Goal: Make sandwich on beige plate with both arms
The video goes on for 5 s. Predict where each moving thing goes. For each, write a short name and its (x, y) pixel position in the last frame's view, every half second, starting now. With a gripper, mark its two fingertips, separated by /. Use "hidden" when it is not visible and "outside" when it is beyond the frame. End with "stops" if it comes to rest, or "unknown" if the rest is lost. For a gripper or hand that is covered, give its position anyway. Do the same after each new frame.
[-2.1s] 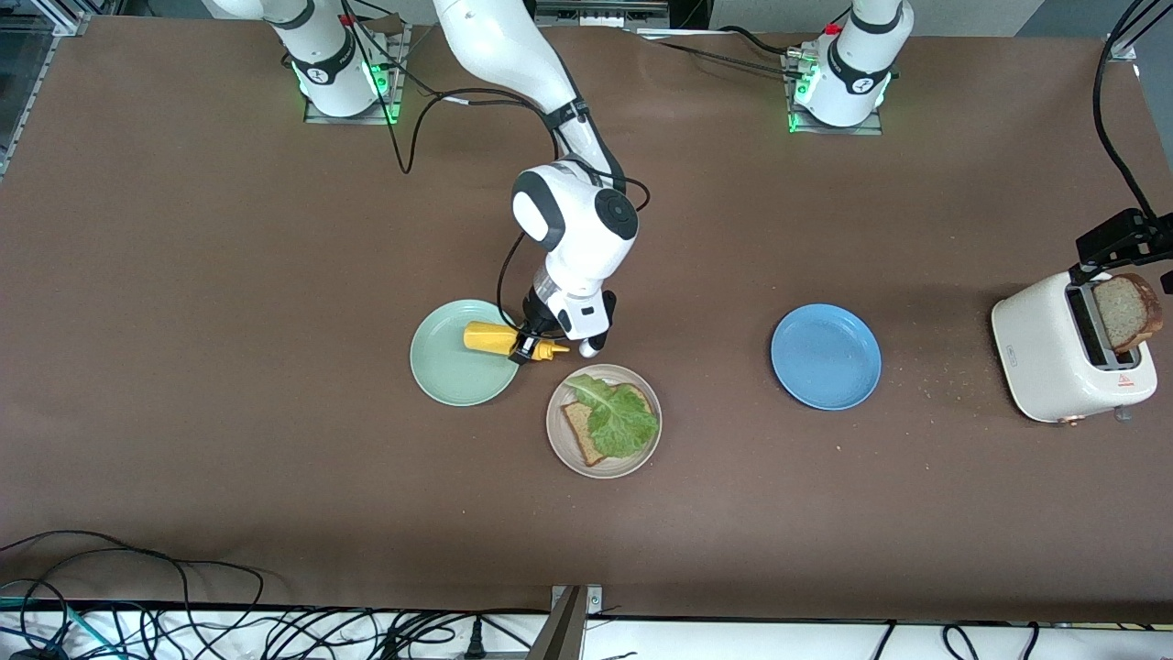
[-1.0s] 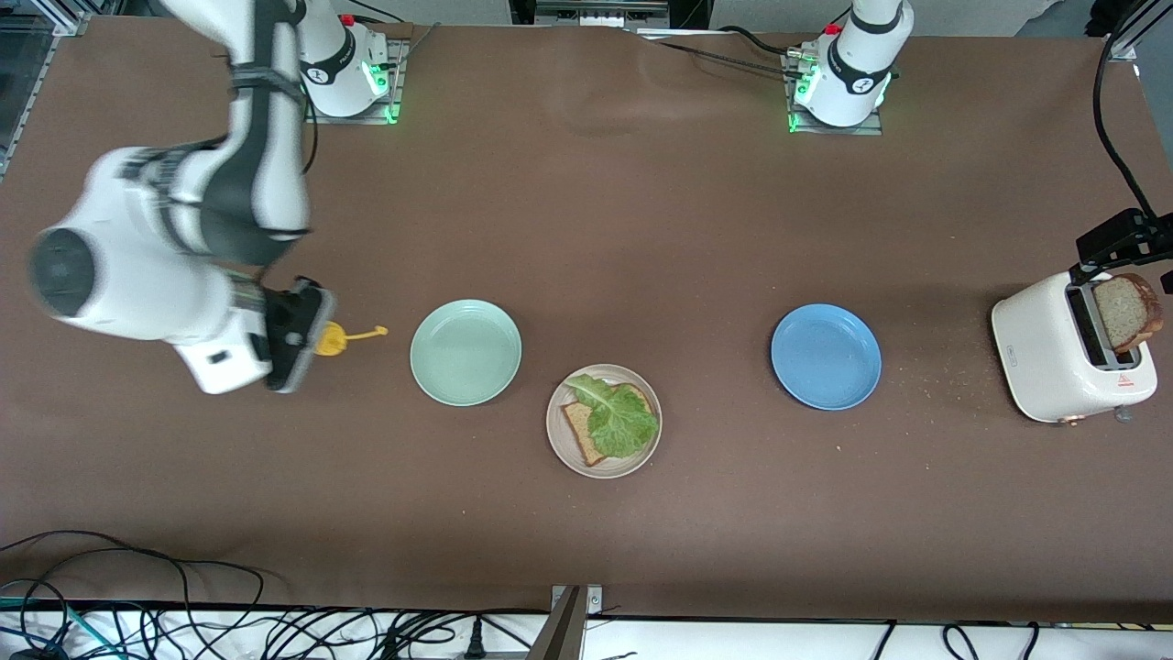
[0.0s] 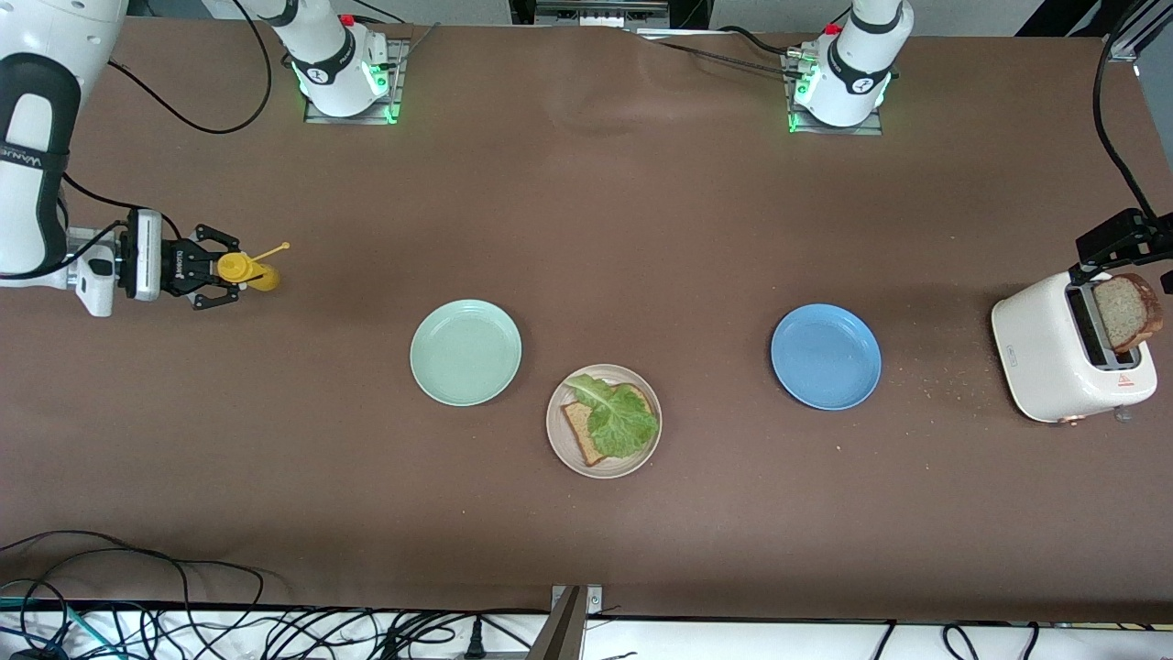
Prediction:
yellow mustard bottle: (247, 271) (263, 278) (271, 285) (270, 290) stops
robot's left gripper: (1075, 277)/(1161, 285) (1075, 277)/(1161, 285) (1075, 277)/(1161, 285) (1075, 277)/(1161, 285) (1083, 280)/(1168, 286) (1104, 303)/outside (1115, 316)/outside (1123, 311)/outside (1123, 307)/outside (1119, 301)/(1154, 298) (1148, 303)/(1156, 303)
robot's right gripper: (263, 276)/(264, 268) (279, 282)/(279, 274) (285, 289)/(285, 282) (283, 295)/(283, 280) (277, 307)/(278, 270) (245, 313)/(248, 265) (199, 314)/(199, 261) (170, 292)/(166, 238) (164, 271)/(175, 225) (174, 236)/(197, 209) (156, 204)/(197, 192)

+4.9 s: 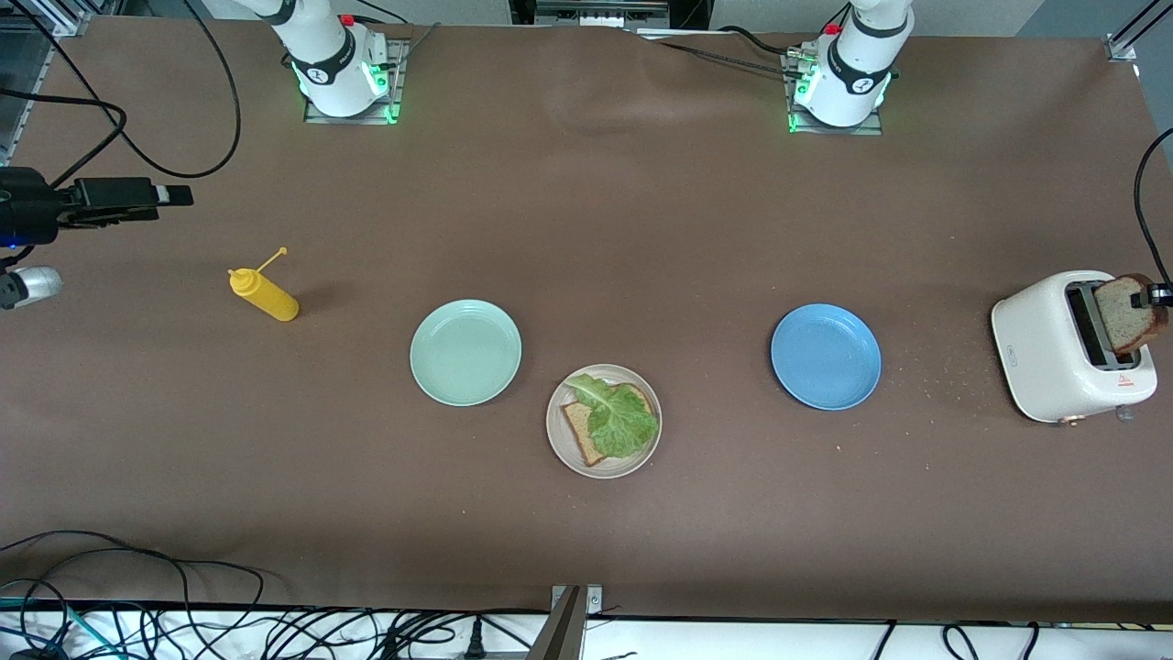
slice of bread: (1131, 313) (1137, 323) (1024, 342) (887, 362) (750, 383) (674, 406) (622, 415) (606, 421) (610, 425) stops
robot's left gripper: (1137, 301)/(1146, 301) outside (1057, 331)/(1060, 332) (873, 352)/(874, 354) (776, 365)/(776, 367) (695, 387)/(696, 389) (645, 397)/(646, 398) (626, 400)/(627, 401) (631, 404)/(634, 406) (635, 402)/(648, 413) (651, 406)/(671, 418)
robot's right gripper: (159, 209)/(192, 195) (154, 215)/(218, 207) (137, 249)/(206, 243) (135, 249)/(204, 244) (126, 249)/(194, 247) (106, 258)/(175, 260) (115, 274)/(183, 278) (121, 283)/(188, 286) stops

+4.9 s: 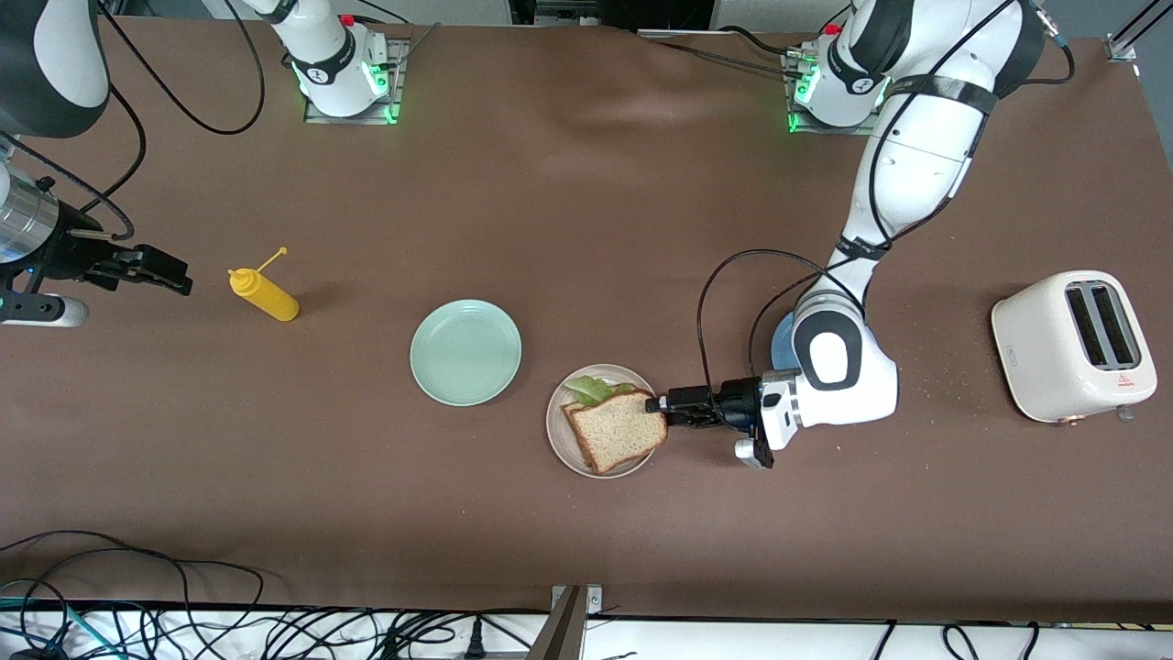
robot's left gripper: (646, 406)/(665, 419) (672, 412)/(698, 421) (750, 422)/(789, 426) (892, 407)/(942, 411) (944, 388)/(1002, 390) (981, 382)/(1043, 378) (971, 381)/(1033, 378) (961, 372)/(1026, 372) (973, 296)/(1044, 297) (988, 238)/(1060, 238) (992, 195)/(1064, 195)

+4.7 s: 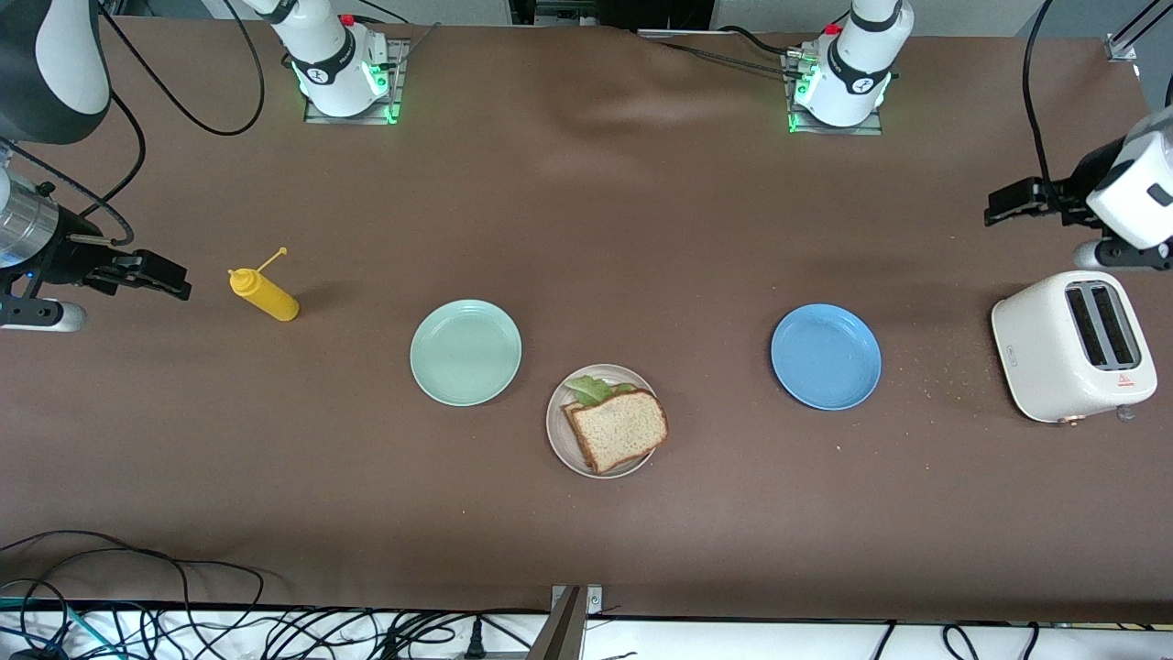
robot's left gripper: (989, 217)/(1061, 217) (991, 191)/(1064, 192) (994, 194)/(1069, 196) (986, 200)/(1062, 203) (983, 204)/(1058, 208) (981, 233)/(1054, 238) (1030, 240)/(1106, 242) stops

